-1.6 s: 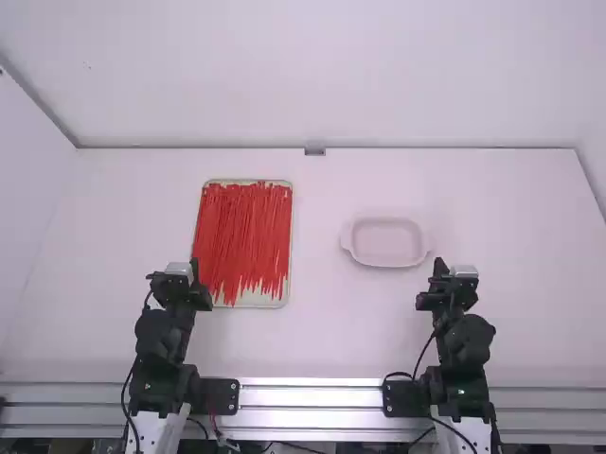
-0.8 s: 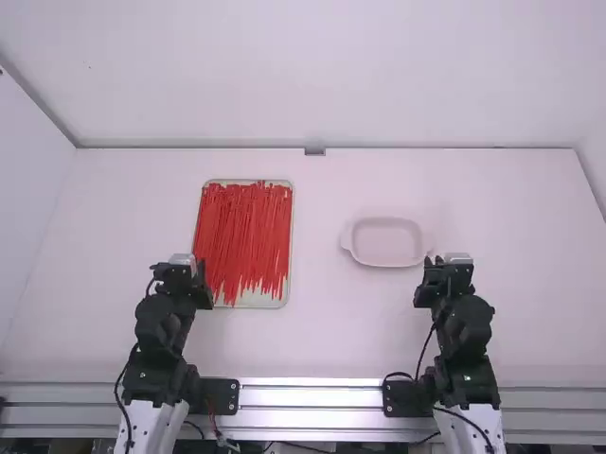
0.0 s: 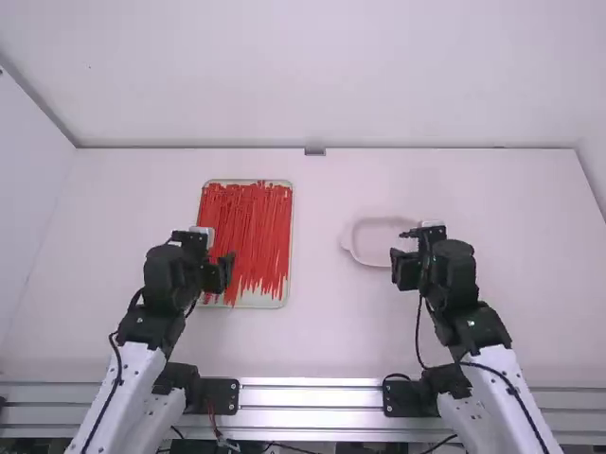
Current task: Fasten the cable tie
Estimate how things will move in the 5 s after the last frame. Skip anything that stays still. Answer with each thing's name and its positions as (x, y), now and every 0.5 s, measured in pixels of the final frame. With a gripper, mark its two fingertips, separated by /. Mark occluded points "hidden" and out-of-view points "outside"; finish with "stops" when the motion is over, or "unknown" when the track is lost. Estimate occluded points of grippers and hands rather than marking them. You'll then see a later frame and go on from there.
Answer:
robot's left gripper: (210, 251)/(235, 255) (214, 246)/(247, 248) (215, 241)/(251, 243) (216, 236)/(252, 237) (211, 210)/(249, 210) (207, 197)/(246, 193) (217, 202)/(246, 200) (224, 199)/(239, 198) (220, 201)/(234, 200) (224, 199)/(236, 198) (226, 204)/(235, 203)
robot's right gripper: (391, 249)/(419, 246) (373, 252)/(410, 249) (371, 244)/(412, 242) (371, 239)/(411, 237) (362, 239)/(401, 233) (356, 242)/(395, 235) stops

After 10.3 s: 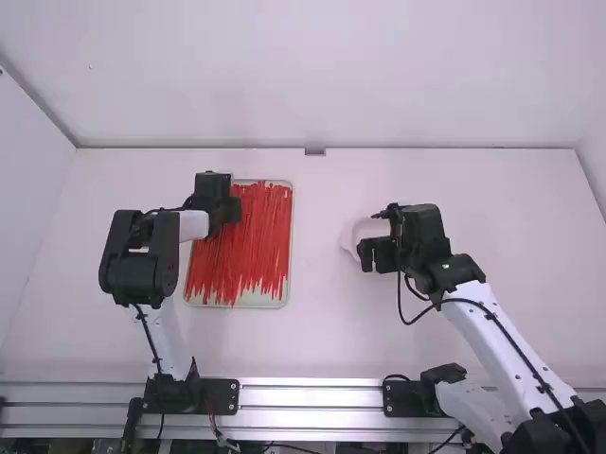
robot's left gripper: (231, 204)/(232, 204) (225, 193)/(232, 193) (226, 200)/(237, 200) stops

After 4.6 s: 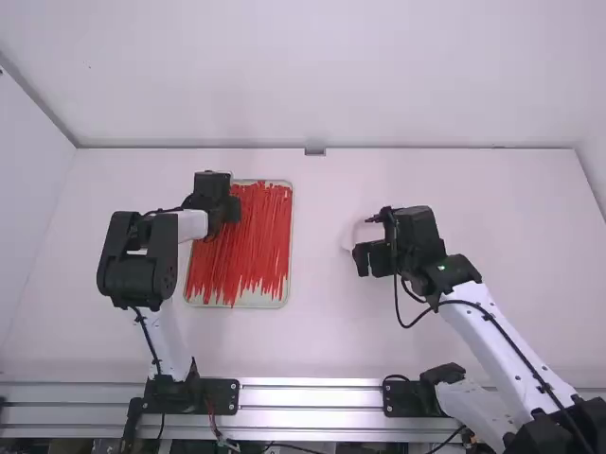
robot's left gripper: (227, 204)/(234, 204) (226, 206)/(232, 205) (225, 205)/(233, 205) (225, 202)/(233, 202) (226, 204)/(232, 204) (226, 205)/(232, 205) (226, 206)/(232, 205) (225, 206)/(232, 205) (228, 206)/(229, 206) (227, 203)/(227, 203) (223, 182)/(223, 182)

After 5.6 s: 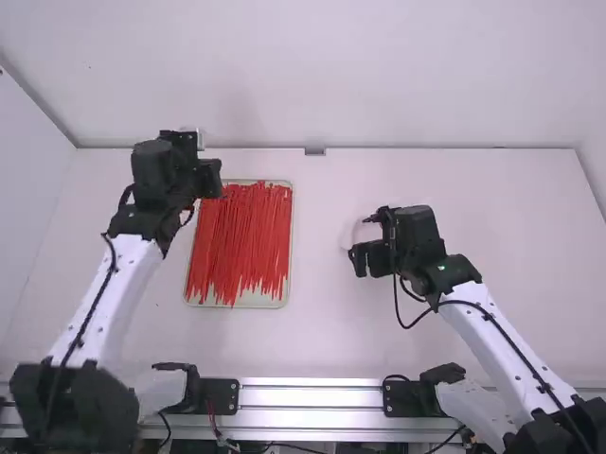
red cable tie: (206, 228) (217, 223) (227, 218) (254, 208) (294, 197) (310, 200) (321, 202) (330, 202) (340, 205) (349, 207) (347, 204)
robot's left gripper: (218, 162)/(218, 162) (203, 189)/(203, 189) (238, 178)/(239, 178) (285, 168)/(285, 168) (328, 163)/(328, 163) (338, 151)/(338, 151) (355, 162)/(355, 163) (354, 155)/(354, 157) (331, 119)/(337, 165) (322, 133)/(322, 176) (322, 151)/(322, 196)
robot's right gripper: (350, 252)/(387, 242) (339, 247)/(373, 231) (323, 245)/(350, 215) (315, 248)/(333, 206) (313, 255)/(327, 207) (318, 251)/(329, 196) (317, 235)/(326, 190) (326, 198)/(326, 198) (336, 202)/(336, 202) (344, 206)/(344, 206) (341, 208)/(341, 208)

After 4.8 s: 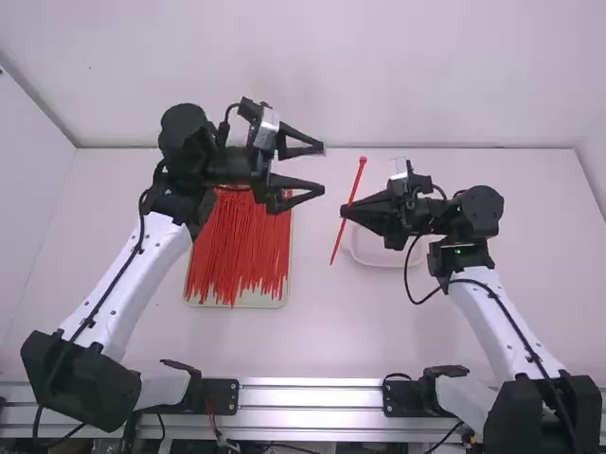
red cable tie: (347, 210) (347, 194) (337, 196) (327, 197) (319, 199) (318, 202) (319, 204) (319, 198) (318, 188) (318, 184) (302, 186)
robot's left gripper: (322, 146)/(323, 188) (318, 141)/(325, 187) (312, 140)/(321, 185) (301, 140)/(304, 187) (320, 162)/(319, 184) (328, 173)/(328, 179) (330, 172)/(329, 178) (329, 174)/(329, 174) (322, 152)/(322, 152) (322, 152)/(322, 152) (306, 143)/(306, 143)
robot's right gripper: (342, 209)/(342, 209) (341, 192)/(341, 192) (331, 192)/(331, 192) (323, 192)/(323, 192) (314, 200)/(314, 200) (313, 203)/(313, 203) (313, 203)/(313, 203) (314, 207)/(314, 200) (314, 234)/(316, 201) (313, 237)/(314, 204) (314, 240)/(319, 196)

